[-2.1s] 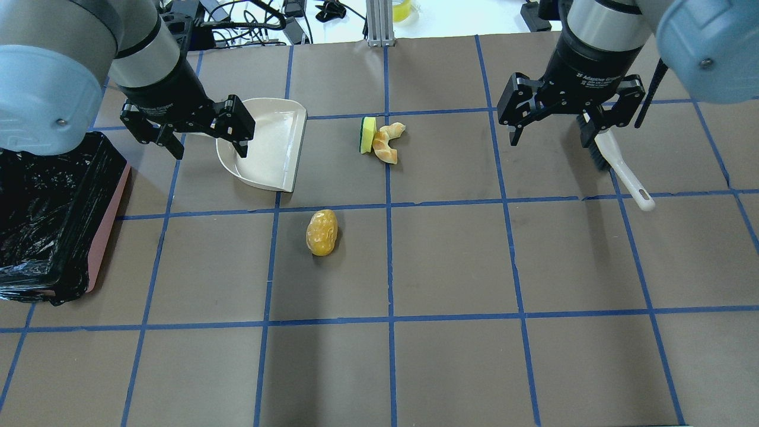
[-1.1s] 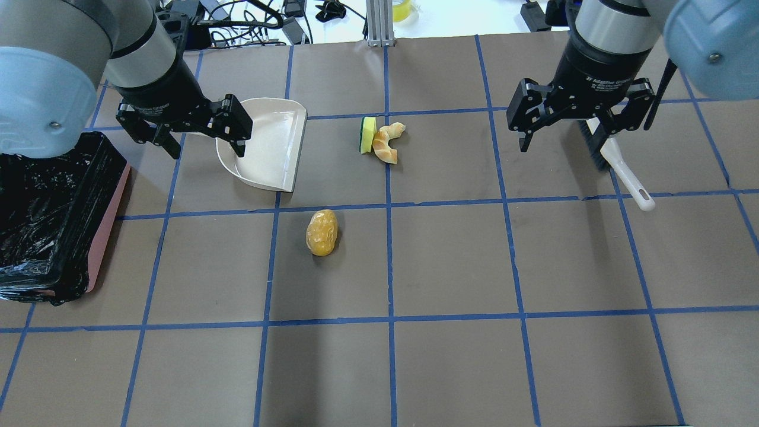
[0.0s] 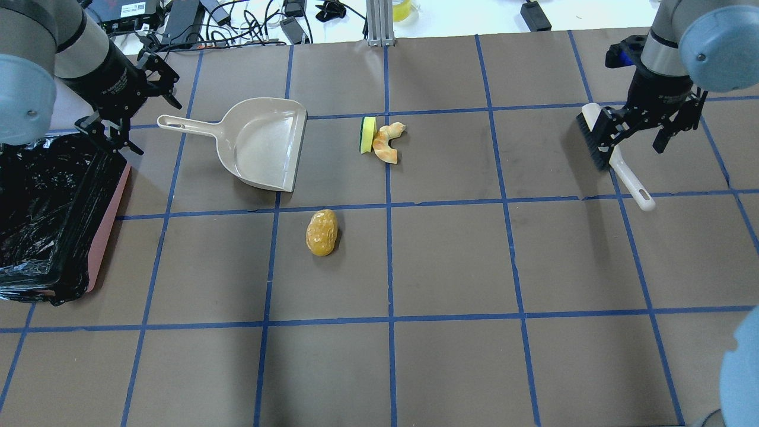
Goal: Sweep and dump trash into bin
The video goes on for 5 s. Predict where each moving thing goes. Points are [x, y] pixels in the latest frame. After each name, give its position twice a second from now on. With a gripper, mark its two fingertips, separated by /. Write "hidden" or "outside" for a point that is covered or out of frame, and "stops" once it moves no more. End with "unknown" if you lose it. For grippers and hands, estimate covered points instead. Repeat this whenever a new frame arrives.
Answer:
beige dustpan: [254, 141] [254, 141] [254, 141] [254, 141] [254, 141] [254, 141] [258, 136] [264, 127] [276, 124] [289, 129] [296, 127]
white hand brush with black bristles: [612, 152] [612, 152] [612, 152] [612, 152] [612, 152] [613, 149] [571, 147] [506, 148] [458, 150] [430, 151] [397, 153]
robot's left gripper: [142, 151]/[176, 109] [167, 129]/[185, 88] [187, 132]/[198, 95] [187, 141]/[197, 106] [188, 146]/[197, 111] [191, 150]/[199, 118] [196, 140]/[199, 128] [198, 127]/[201, 114] [218, 128]/[220, 116] [234, 134]/[235, 122] [240, 134]/[241, 122]
robot's right gripper: [605, 159]/[655, 150] [613, 164]/[659, 156] [610, 192]/[654, 183] [614, 195]/[654, 187] [623, 196]/[645, 191] [627, 195]/[640, 192] [595, 173]/[609, 171] [491, 182]/[504, 182] [454, 193]/[467, 193] [427, 193]/[440, 193] [396, 196]/[408, 197]

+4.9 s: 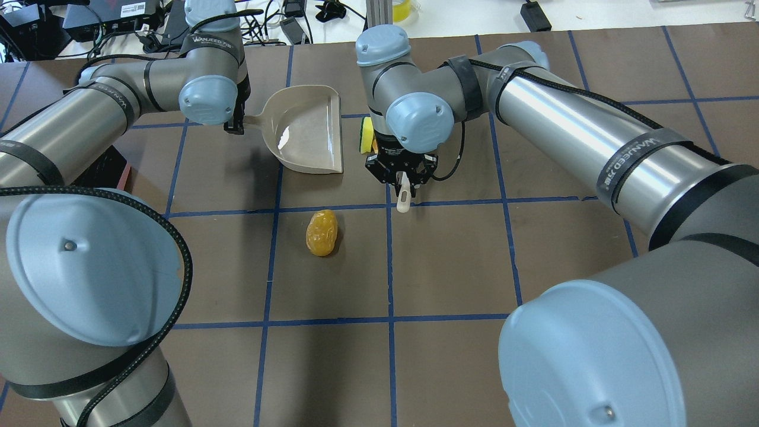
beige dustpan: [295, 127] [298, 127] [298, 127] [293, 125] [284, 122] [269, 136] [246, 166] [233, 199] [248, 220] [253, 232] [256, 231]
white hand brush with black bristles: [402, 152] [368, 156] [344, 151] [352, 145] [386, 141] [396, 169] [382, 229] [369, 272] [347, 264] [314, 253] [290, 234]
yellow and green sponge: [368, 134] [319, 132] [282, 127] [278, 124] [270, 120] [254, 132] [231, 160] [217, 191] [233, 212] [238, 225] [242, 224]
croissant: [385, 142] [308, 142] [304, 142] [296, 141] [287, 138] [271, 151] [247, 182] [234, 215] [248, 235] [251, 249] [255, 252]
yellow-brown potato: [321, 232] [321, 232] [321, 232] [321, 232] [321, 232] [321, 232] [321, 232] [321, 232] hidden hidden [271, 199]
robot's left gripper: [239, 134]/[240, 122] [241, 134]/[242, 123] [242, 135]/[243, 123] [242, 134]/[243, 122] [236, 129]/[237, 117] [203, 123]/[205, 111] [178, 159]/[181, 145] [169, 200]/[172, 185] [183, 221]/[187, 207] [189, 234]/[193, 220] [193, 235]/[196, 221]
robot's right gripper: [401, 194]/[413, 195] [363, 201]/[375, 203] [325, 192]/[337, 195] [329, 178]/[341, 180] [383, 169]/[395, 170] [407, 206]/[421, 208] [394, 273]/[409, 277] [347, 307]/[361, 313] [322, 303]/[335, 310] [290, 287]/[302, 293] [264, 270]/[276, 274]

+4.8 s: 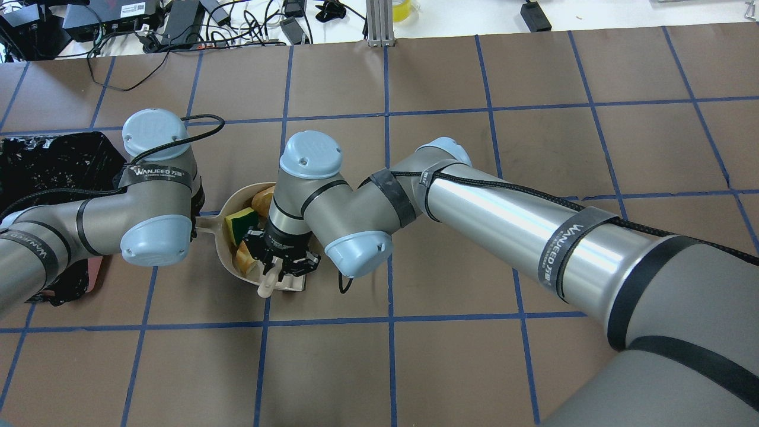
beige dustpan: [255, 232] [257, 229] [263, 221] [265, 202] [245, 162] [187, 134] [113, 122] [36, 153] [21, 155] [9, 156] [2, 153]
white hand brush with black bristles: [291, 237] [288, 231] [319, 216] [394, 175] [508, 133] [570, 135] [611, 137] [614, 142] [613, 146] [611, 150] [610, 152]
yellow and green sponge: [242, 225] [242, 222] [247, 215] [248, 198] [226, 160] [168, 132] [93, 118] [18, 139] [10, 140] [3, 141] [6, 149]
croissant: [254, 253] [256, 251] [264, 237] [267, 218] [247, 180] [190, 153] [112, 141] [31, 168] [18, 170] [6, 172] [4, 178]
yellow-brown potato: [272, 200] [271, 197] [277, 188] [278, 169] [257, 129] [201, 100] [129, 84] [58, 113] [40, 133] [23, 154] [49, 216]
robot's left gripper: [193, 236]/[196, 222] [194, 234]/[197, 220] [201, 224]/[204, 210] [204, 211]/[207, 197] [178, 172]/[181, 157] [123, 144]/[125, 129] [40, 130]/[45, 115] outside outside outside outside
robot's right gripper: [269, 273]/[281, 279] [267, 267]/[280, 271] [307, 258]/[319, 261] [388, 217]/[401, 218] [507, 178]/[521, 178] [592, 177]/[606, 177] [619, 181]/[632, 180] [623, 185]/[637, 184] [623, 189]/[637, 188] [622, 191]/[635, 190] [612, 187]/[645, 185]

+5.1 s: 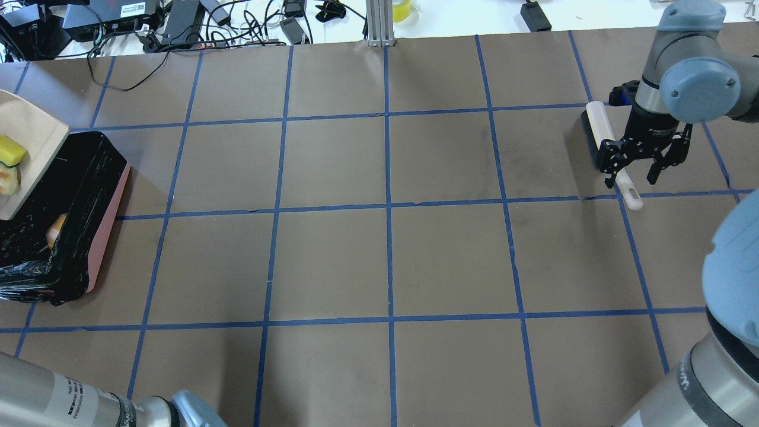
beige dustpan: [2, 152] [2, 129] [4, 117] [9, 106] [25, 96] [47, 88] [117, 88] [189, 103] [241, 115] [257, 126] [259, 133]
yellow and green sponge: [8, 151] [7, 156] [51, 179] hidden hidden [81, 180] stops
croissant: [5, 179] [1, 183] [30, 204] [51, 219] [56, 223] [56, 223] [56, 223] [56, 223] hidden hidden hidden
robot's left gripper: outside outside outside outside outside outside [40, 56]/[49, 41] [134, 101]/[138, 87] [181, 124]/[182, 111] [200, 134]/[201, 122] [202, 137]/[204, 125]
robot's right gripper: [611, 186]/[647, 183] [625, 152]/[676, 147] [661, 112]/[725, 105] [613, 95]/[680, 87] [555, 102]/[622, 96] [549, 106]/[616, 101] [547, 112]/[613, 107] [539, 113]/[604, 109] [523, 121]/[585, 119] stops

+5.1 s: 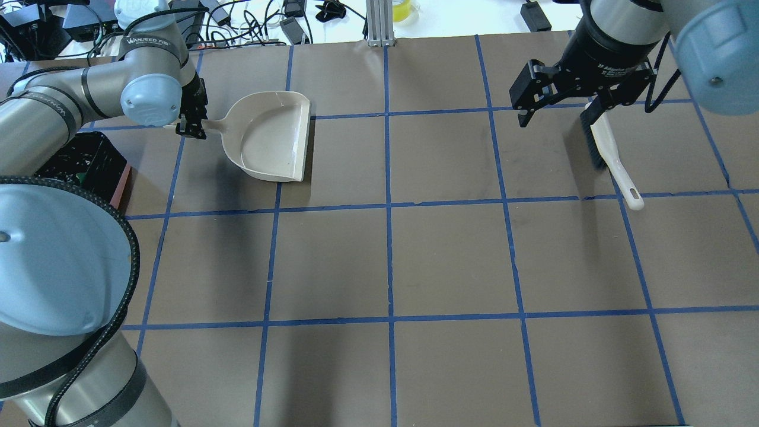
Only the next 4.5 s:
robot's left gripper: [202, 138]/[204, 126] [205, 143]/[208, 131] [209, 147]/[212, 135] [207, 145]/[211, 133] [205, 144]/[210, 130] [200, 135]/[205, 118] [165, 103]/[186, 79] [117, 94]/[165, 69] [165, 111]/[218, 87] [170, 135]/[228, 126]
robot's right gripper: [523, 122]/[584, 121] [523, 122]/[584, 121] [523, 122]/[584, 121] [523, 122]/[584, 121] [523, 123]/[584, 122] [523, 123]/[584, 122] [523, 123]/[584, 122] [523, 124]/[584, 122] [524, 124]/[586, 122] [539, 124]/[602, 118]

